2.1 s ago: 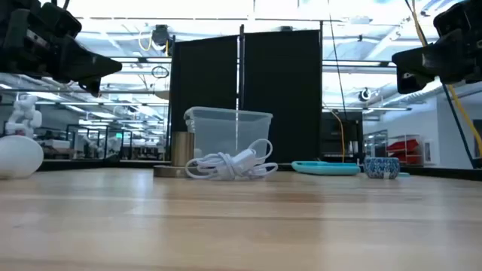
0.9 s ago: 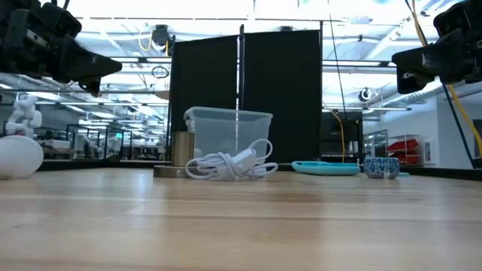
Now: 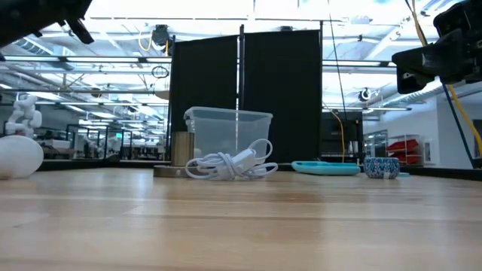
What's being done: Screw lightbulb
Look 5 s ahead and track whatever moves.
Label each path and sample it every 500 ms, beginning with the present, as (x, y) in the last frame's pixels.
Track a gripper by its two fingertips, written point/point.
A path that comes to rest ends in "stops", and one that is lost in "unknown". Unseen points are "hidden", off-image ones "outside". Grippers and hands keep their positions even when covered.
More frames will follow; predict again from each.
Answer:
robot's left gripper: outside outside (179, 10)/(179, 5) (123, 62)/(124, 57) (48, 100)/(55, 100) (9, 116)/(14, 125) (19, 122)/(33, 131) (3, 125)/(23, 138) (3, 144)/(29, 157) (7, 158)/(34, 169) outside/(16, 170)
robot's right gripper: (393, 58)/(393, 58) (393, 58)/(393, 58) (391, 51)/(391, 51) (386, 5)/(386, 5) outside outside outside stops

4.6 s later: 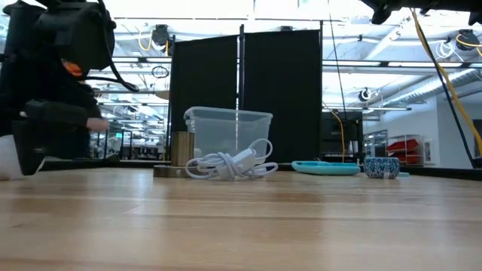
white light bulb: (14, 157) (15, 157) (20, 156) (46, 147) (108, 110) (166, 64) (184, 67) (182, 86) (182, 93) (189, 89) (180, 96)
robot's left gripper: (4, 159)/(30, 170) outside/(14, 170) outside/(15, 170) (35, 152)/(54, 157) (105, 118)/(123, 118) (165, 59)/(185, 54) (181, 65)/(202, 56) (178, 88)/(197, 78) (178, 91)/(198, 81) (187, 89)/(205, 81) (178, 98)/(196, 87)
robot's right gripper: outside outside outside outside outside outside outside outside (302, 29)/(302, 29) (286, 59)/(286, 59) (282, 59)/(283, 61)

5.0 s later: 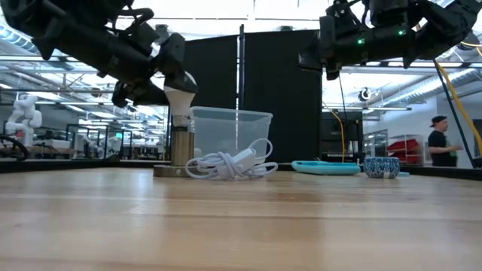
white light bulb: (180, 96) (180, 100) (181, 104) (181, 108) (184, 109) (187, 110) (187, 110) (182, 109) (177, 108) (173, 108) (169, 108)
metal lamp socket base: (182, 159) (181, 159) (180, 159) (179, 159) (180, 159) (180, 159) (179, 159) (173, 159) (169, 159) (166, 159) (165, 159)
robot's left gripper: (178, 98)/(196, 87) (183, 101)/(199, 93) (185, 103)/(201, 95) (181, 111)/(196, 103) (188, 114)/(202, 105) (191, 116)/(205, 107) (190, 115)/(204, 107) (185, 111)/(199, 105) (176, 107)/(191, 101) (174, 114)/(192, 106) (164, 113)/(183, 106)
robot's right gripper: (282, 59)/(283, 61) (281, 57)/(282, 58) (281, 54)/(282, 56) (281, 53)/(282, 55) (267, 59)/(268, 60) (227, 76)/(229, 79) (215, 84)/(217, 86) (216, 85)/(216, 85) (215, 83)/(216, 83) stops

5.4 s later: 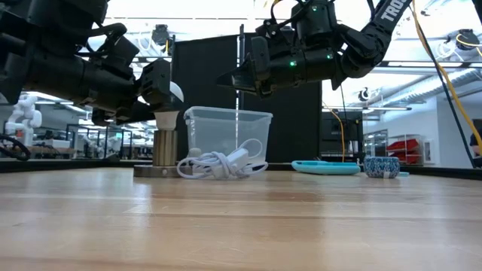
robot's left gripper: (165, 113)/(184, 106) (166, 114)/(184, 106) (165, 113)/(188, 102) (172, 112)/(194, 100) (172, 110)/(195, 99) (171, 88)/(193, 75) (159, 35)/(175, 17) (131, 21)/(134, 18) (125, 25)/(125, 25) (114, 36)/(114, 36) outside
robot's right gripper: (215, 80)/(215, 80) (215, 80)/(215, 80) (215, 79)/(215, 79) (215, 80)/(215, 80) (214, 80)/(214, 80) (214, 80)/(214, 80) (214, 76)/(214, 76) (198, 71)/(199, 72) (195, 22)/(194, 23) (187, 35)/(186, 36) (184, 27)/(184, 26)

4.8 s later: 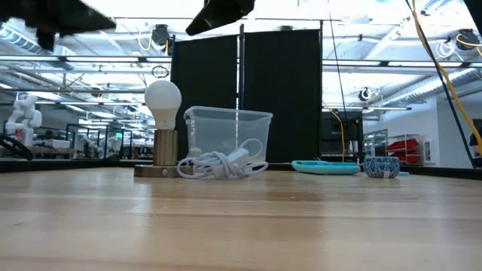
white light bulb: (163, 107) (163, 107) (163, 107) (163, 107) (170, 107) (178, 108) (183, 108) (188, 108) stops
metal lamp socket base: (164, 159) (164, 159) (164, 159) (164, 159) (172, 159) (182, 159) (189, 159) (194, 159) stops
bundled white power cord: (224, 163) (224, 163) (224, 163) (224, 163) (229, 164) (236, 164) (241, 164) (246, 164) stops
robot's left gripper: (114, 19)/(114, 19) outside (117, 88)/(117, 88) (118, 161)/(118, 161) (137, 173)/(137, 173) (151, 165)/(151, 165) (166, 169)/(166, 169) (163, 161)/(163, 161) (149, 143)/(149, 143) (155, 125)/(155, 125) (158, 119)/(158, 119)
robot's right gripper: (188, 31)/(187, 31) (184, 26)/(183, 25) (184, 27)/(183, 25) (185, 28)/(183, 25) (185, 28)/(183, 25) (188, 29)/(186, 26) (207, 32)/(203, 32) (210, 43)/(204, 41) (202, 67)/(196, 62) (194, 63)/(190, 58) (177, 70)/(175, 64)

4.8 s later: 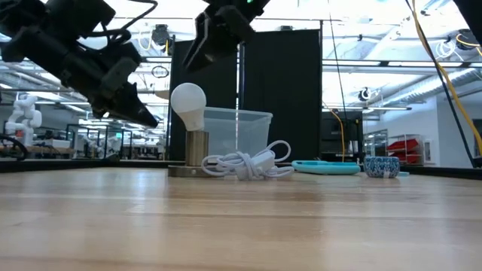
robot's right gripper: (188, 71)/(184, 66) (172, 60)/(172, 49) (176, 64)/(175, 53) (182, 76)/(182, 64) (184, 102)/(180, 86) (185, 103)/(183, 89) (185, 104)/(184, 94) (184, 103)/(185, 97) (185, 103)/(189, 100) (183, 93)/(189, 95) (186, 95)/(191, 99)

